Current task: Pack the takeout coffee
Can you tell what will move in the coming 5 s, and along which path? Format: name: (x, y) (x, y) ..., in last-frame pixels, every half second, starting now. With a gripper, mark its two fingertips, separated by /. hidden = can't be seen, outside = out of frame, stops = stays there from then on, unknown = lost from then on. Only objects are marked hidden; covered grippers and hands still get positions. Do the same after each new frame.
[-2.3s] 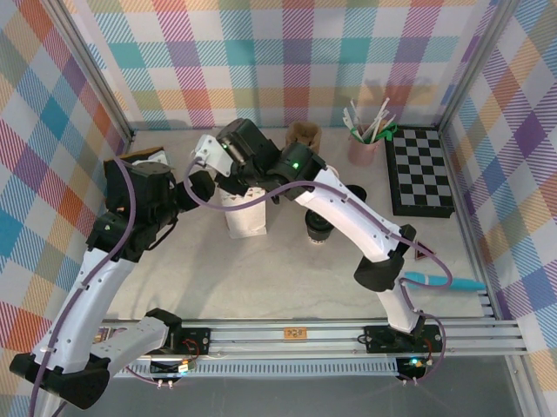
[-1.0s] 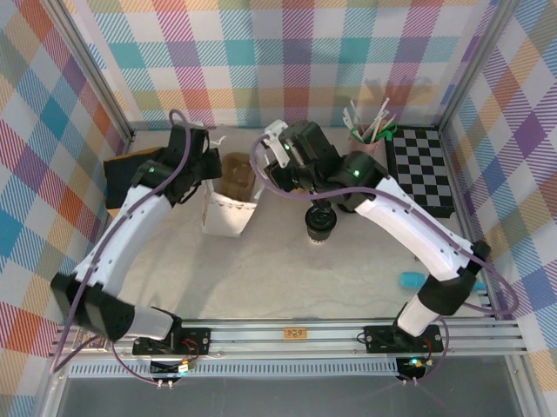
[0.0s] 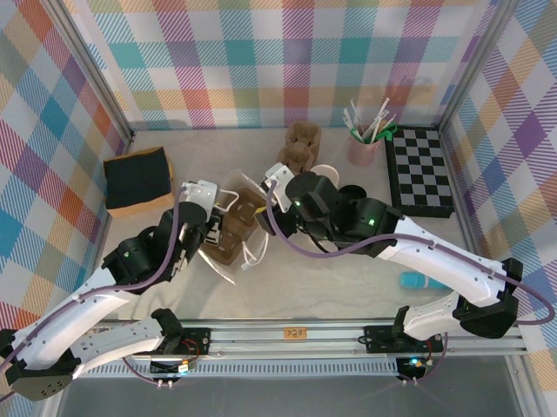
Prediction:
white paper bag with handles: (231, 224) (226, 225) (220, 227) (220, 226) (227, 222) (234, 217) (235, 221) (234, 227) (240, 225) (246, 221) (248, 220)
brown pulp cup carrier: (232, 226) (224, 223) (216, 221) (215, 220) (226, 222) (237, 224) (238, 231) (236, 238) (243, 236) (250, 232) (252, 231)
robot's left gripper: (213, 203)/(213, 203) (211, 208)/(211, 209) (204, 207)/(204, 207) (197, 210)/(198, 210) (203, 205)/(203, 206) (209, 184)/(210, 184) (210, 191)/(210, 190) (209, 200)/(210, 199) (219, 203)/(220, 203) (224, 200)/(226, 199) (207, 202)/(233, 188)
robot's right gripper: (259, 212)/(274, 198) (233, 228)/(247, 213) (243, 237)/(255, 227) (250, 234)/(263, 223) (261, 230)/(279, 216) (268, 219)/(288, 205) (273, 225)/(293, 212) (271, 226)/(290, 212) (271, 223)/(291, 209) (285, 218)/(308, 205) (317, 204)/(355, 197)

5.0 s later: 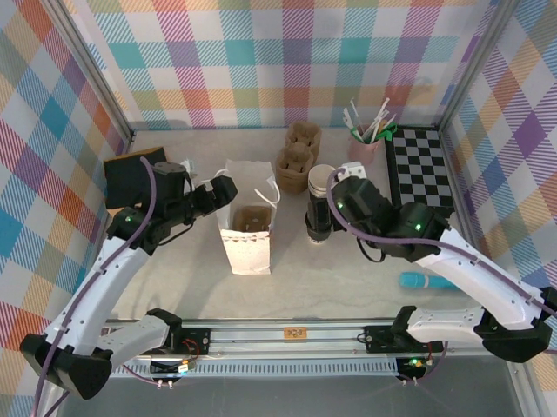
robot's left gripper: (207, 202)/(233, 188) (198, 195)/(227, 186) (192, 191)/(222, 182) (191, 204)/(222, 195) (196, 207)/(227, 198) (196, 209)/(227, 201) (201, 209)/(229, 201) (205, 208)/(230, 202) stops
robot's right gripper: (316, 204)/(355, 197) (322, 207)/(357, 204) (308, 194)/(342, 190) (307, 207)/(340, 203) (304, 211)/(336, 208) (306, 216)/(338, 213) (305, 217)/(337, 215) (304, 218)/(335, 215) (306, 220)/(336, 217) stops

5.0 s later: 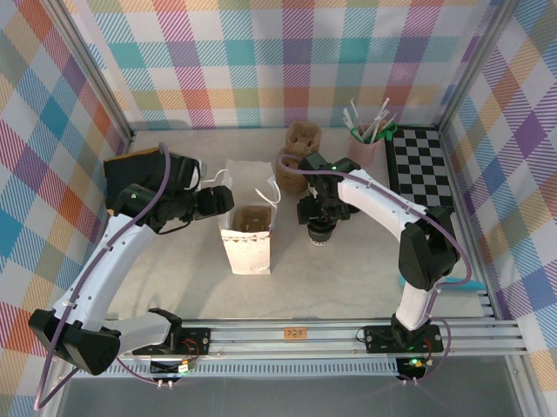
white paper bag with handles: (248, 220) (248, 220) (248, 220) (248, 220) (248, 219) (248, 215) (254, 213) (253, 216) (251, 222) (252, 225) (252, 230)
black lidded coffee cup: (320, 228) (319, 218) (314, 194) (307, 179) (304, 173) (298, 159) (276, 165) (269, 187) (266, 214) (272, 227) (275, 235)
robot's left gripper: (206, 208)/(229, 202) (205, 208)/(229, 202) (205, 208)/(229, 202) (206, 207)/(228, 201) (215, 206)/(229, 203) (220, 194)/(221, 194) (229, 195)/(230, 195) (232, 199)/(233, 199) (227, 207)/(228, 207) (239, 210)/(240, 210) (242, 217)/(243, 217)
robot's right gripper: (307, 221)/(334, 218) (305, 212)/(333, 209) (301, 185)/(330, 182) (296, 170)/(325, 168) (295, 164)/(323, 162) (297, 145)/(325, 144) (277, 148)/(304, 146) (264, 176)/(290, 173) (260, 204)/(286, 198) (264, 221)/(290, 215) (270, 230)/(296, 224)

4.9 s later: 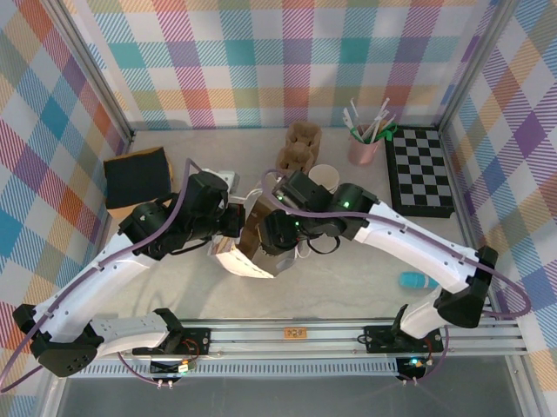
white paper bag with handles: (252, 230) (251, 231) (263, 233) (266, 237) (266, 243) stops
brown pulp cup carrier: (251, 230) (248, 232) (261, 238) (266, 245) (268, 252) stops
black lidded coffee cup: (275, 237) (272, 225) (270, 216) (269, 215) (268, 217) (272, 224) (275, 228) (278, 232) (279, 230) (279, 236) (281, 240)
robot's left gripper: (242, 215)/(242, 215) (243, 220)/(243, 221) (239, 213)/(240, 213) (246, 223)/(246, 223) (239, 224)/(247, 221) (232, 223)/(242, 220) (229, 223)/(239, 220) (228, 218)/(235, 216) (227, 217)/(234, 215) stops
robot's right gripper: (267, 232)/(294, 226) (264, 220)/(290, 216) (263, 212)/(290, 207) (262, 211)/(288, 205) (258, 214)/(285, 206) (261, 218)/(287, 208) (258, 224)/(283, 214) (263, 224)/(289, 214) (265, 221)/(292, 213) (262, 226)/(289, 217) (266, 231)/(293, 223)

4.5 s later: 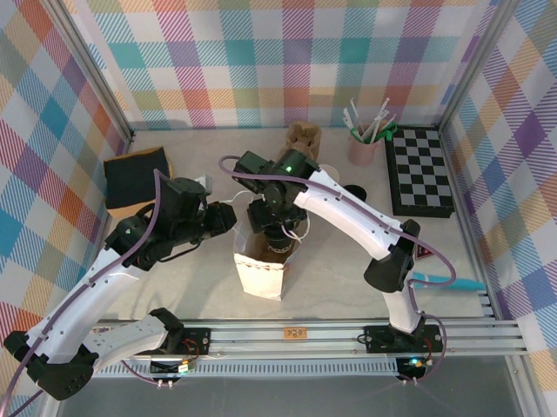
black lidded coffee cup: (279, 236) (281, 240) (282, 243) (283, 246) (284, 246) (284, 244) (282, 248) (283, 248) (283, 244) (283, 240) (284, 246)
robot's right gripper: (262, 226)/(289, 218) (266, 231)/(293, 223) (268, 237)/(294, 229) (268, 239)/(295, 232) (269, 239)/(295, 233) (270, 236)/(296, 230) (268, 244)/(294, 236) (271, 247)/(296, 239) (274, 242)/(299, 234) (270, 237)/(296, 229) (273, 244)/(297, 236)

